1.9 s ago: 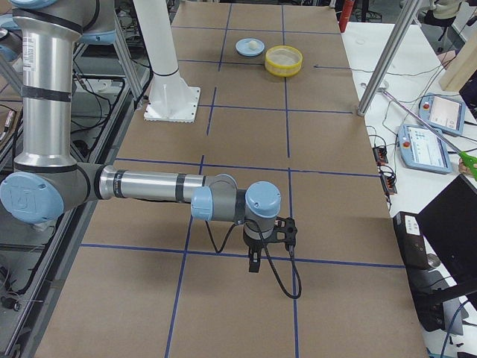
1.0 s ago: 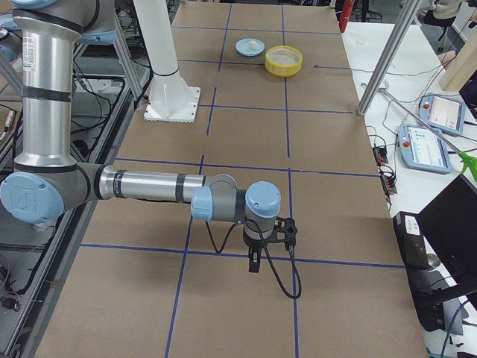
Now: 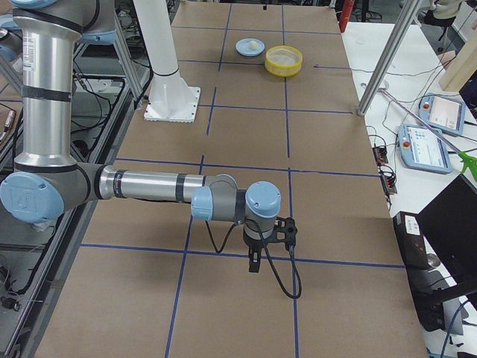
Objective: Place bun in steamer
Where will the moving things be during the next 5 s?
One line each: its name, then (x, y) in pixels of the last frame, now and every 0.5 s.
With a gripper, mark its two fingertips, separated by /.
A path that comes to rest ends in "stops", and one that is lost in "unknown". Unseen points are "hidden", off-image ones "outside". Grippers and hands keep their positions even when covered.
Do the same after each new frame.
white bun: (253, 46) (253, 46) (253, 46) (253, 46) (253, 46) (253, 45) (256, 42) (261, 42) (270, 48) (279, 55) (283, 58)
robot's left gripper: (268, 9)/(263, 15) (257, 32)/(252, 39) (252, 41)/(247, 47) (254, 44)/(249, 50) (254, 46)/(250, 52) (253, 48)/(251, 51) (253, 48)/(252, 50) (263, 40)/(261, 42) (278, 42)/(277, 45) (279, 57)/(279, 59) (281, 62)/(281, 64)

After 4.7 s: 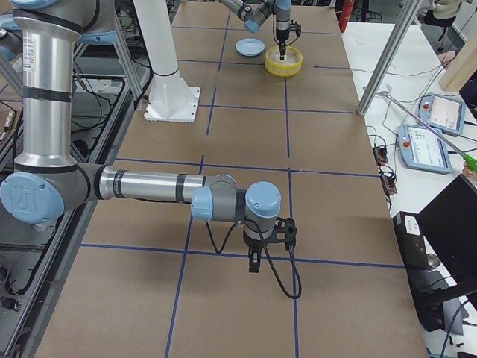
robot's left gripper: (280, 60)/(280, 63) (282, 61)/(282, 64) (282, 60)/(282, 63) (282, 60)/(282, 64) (281, 57)/(282, 63) (289, 32)/(288, 40) (283, 3)/(279, 10) outside/(263, 4) outside/(259, 0) stops

